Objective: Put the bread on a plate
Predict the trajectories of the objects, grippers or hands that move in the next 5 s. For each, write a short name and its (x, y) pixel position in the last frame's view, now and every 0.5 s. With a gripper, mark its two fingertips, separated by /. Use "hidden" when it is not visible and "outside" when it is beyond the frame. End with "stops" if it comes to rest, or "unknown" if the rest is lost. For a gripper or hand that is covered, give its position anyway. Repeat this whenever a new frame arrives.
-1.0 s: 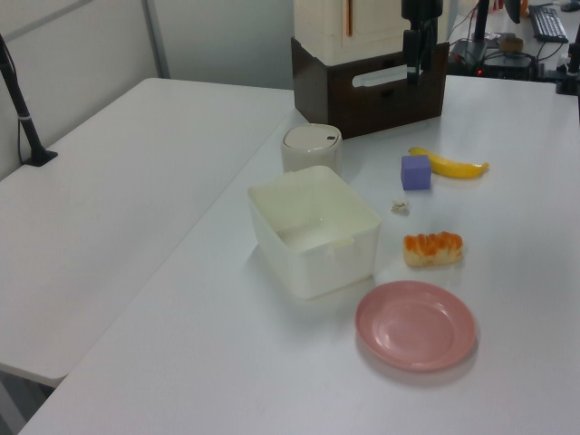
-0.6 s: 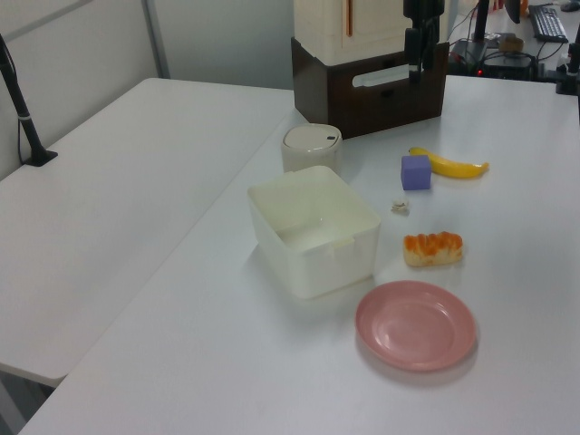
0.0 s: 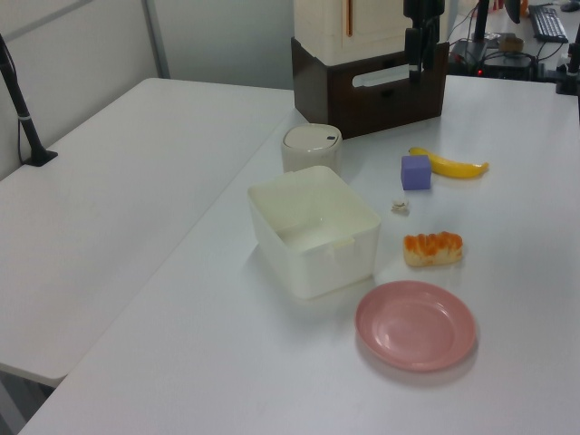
bread with orange topping: (433, 249) (433, 249) (433, 249) (433, 249) (433, 249) (433, 249) (431, 247) (427, 259) (411, 276) (403, 314) (403, 314)
gripper: (428, 69)/(416, 83) (428, 75)/(416, 89) (428, 98)/(419, 114) (424, 143)/(419, 164) (432, 200)/(435, 226) (438, 225)/(442, 253) (433, 246)/(434, 260) (428, 262)/(428, 268) (411, 275)/(410, 286) (412, 274)/(406, 309) (425, 220)/(417, 254)

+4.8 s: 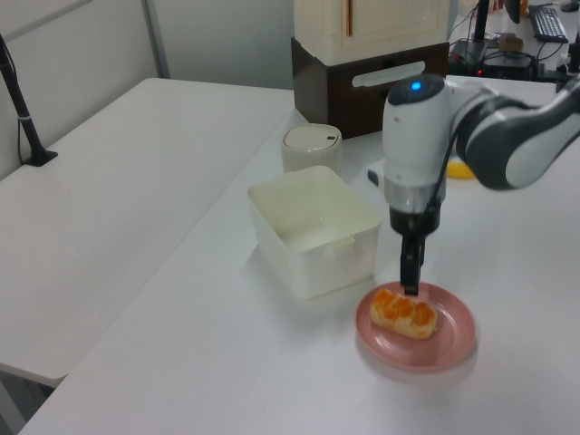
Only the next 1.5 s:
gripper: (415, 260)/(409, 295) (431, 159)/(422, 188) (433, 90)/(421, 111) (433, 88)/(420, 107)

